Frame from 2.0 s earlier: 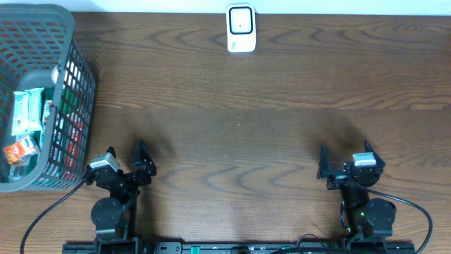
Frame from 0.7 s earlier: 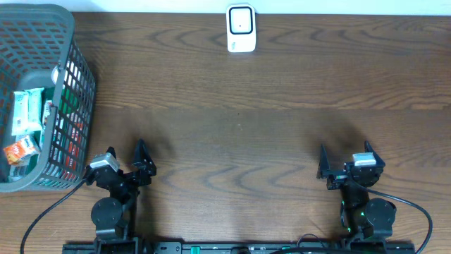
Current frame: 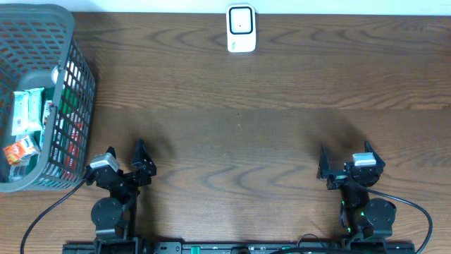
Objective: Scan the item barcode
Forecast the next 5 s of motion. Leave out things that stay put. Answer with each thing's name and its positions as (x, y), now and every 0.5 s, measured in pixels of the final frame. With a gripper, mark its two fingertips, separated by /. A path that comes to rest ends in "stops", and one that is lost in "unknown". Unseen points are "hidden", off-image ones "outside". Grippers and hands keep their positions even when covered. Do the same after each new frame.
robot's left gripper: (109, 149)/(137, 142) (109, 149)/(137, 142) (109, 149)/(137, 142) (109, 149)/(138, 142) (109, 149)/(137, 142) (108, 149)/(137, 142) (102, 150)/(133, 143) (92, 132)/(127, 123) (73, 92)/(114, 82) (58, 44)/(100, 36) (4, 51)/(6, 50)

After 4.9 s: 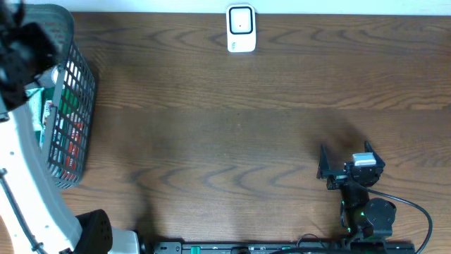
green-lidded jar: (68, 102) (68, 102) (68, 102) (68, 102) (68, 102) (68, 103) (69, 107) (70, 108) (48, 102) (4, 73) hidden
robot's left gripper: (26, 46)/(27, 45) outside outside/(17, 61) (24, 96)/(53, 74) (39, 103)/(66, 83) (49, 111)/(75, 93) (56, 112)/(77, 97) (59, 116)/(78, 102) (36, 102)/(56, 88) outside/(7, 44) (105, 50)/(135, 44)

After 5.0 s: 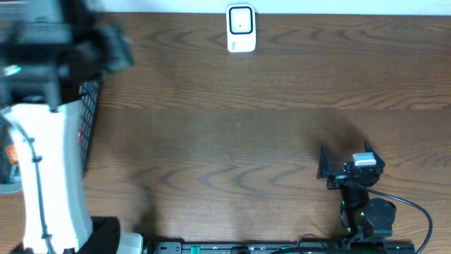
green-lidded jar: hidden hidden (252, 129) (256, 137) stops
robot's left gripper: (105, 50)/(135, 44) (211, 94)/(234, 100) (249, 118)/(268, 129) (252, 127)/(271, 138) (249, 133)/(273, 148) (249, 110)/(276, 123) (91, 28)/(129, 17) outside/(13, 19) (17, 69)/(44, 47) (31, 77)/(59, 59) (46, 79)/(75, 62)

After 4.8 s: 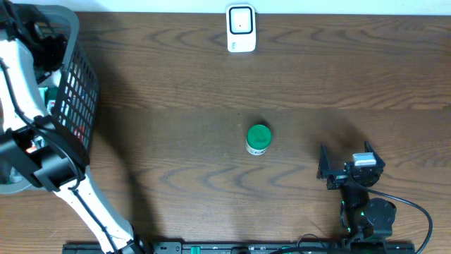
white tub with blue label: (68, 78) (67, 77) (67, 76) (66, 75) (55, 69) (21, 53) (47, 55) (147, 79) (210, 125) (224, 141) (225, 146)
robot's left gripper: (43, 75)/(71, 58) (51, 83)/(79, 68) (56, 86)/(79, 73) (54, 82)/(77, 69) (42, 75)/(67, 62) outside/(15, 31) (13, 49)/(50, 32) (129, 68)/(163, 66) (204, 117)/(231, 125) (216, 131)/(241, 140) (212, 137)/(240, 148)

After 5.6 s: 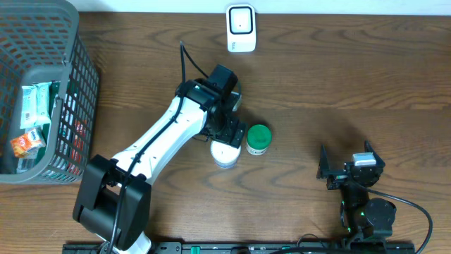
light teal wipes packet: (36, 105) (36, 105) (36, 105) (36, 105) (36, 105) (36, 105) (35, 105) hidden hidden (87, 62) (187, 92)
robot's left gripper: (212, 130)/(241, 141) (178, 88)/(210, 95) (43, 51)/(82, 35) outside/(11, 53) (10, 100)/(41, 87) (23, 110)/(48, 104) (26, 106)/(36, 104) (4, 81)/(6, 80) outside (90, 42)/(92, 41) (195, 95)/(197, 96)

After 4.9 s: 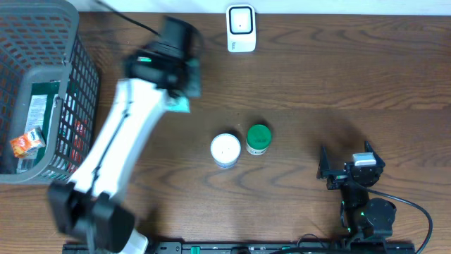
light teal wipes packet: (182, 86) (206, 118) stops
robot's left gripper: (183, 83)/(185, 83) (199, 109)/(216, 113) (207, 100)/(216, 102) (209, 111)/(211, 111) (212, 118)/(214, 118) (214, 114)/(217, 114) (212, 104)/(214, 104) (143, 55)/(146, 55) (33, 44)/(37, 41) outside outside

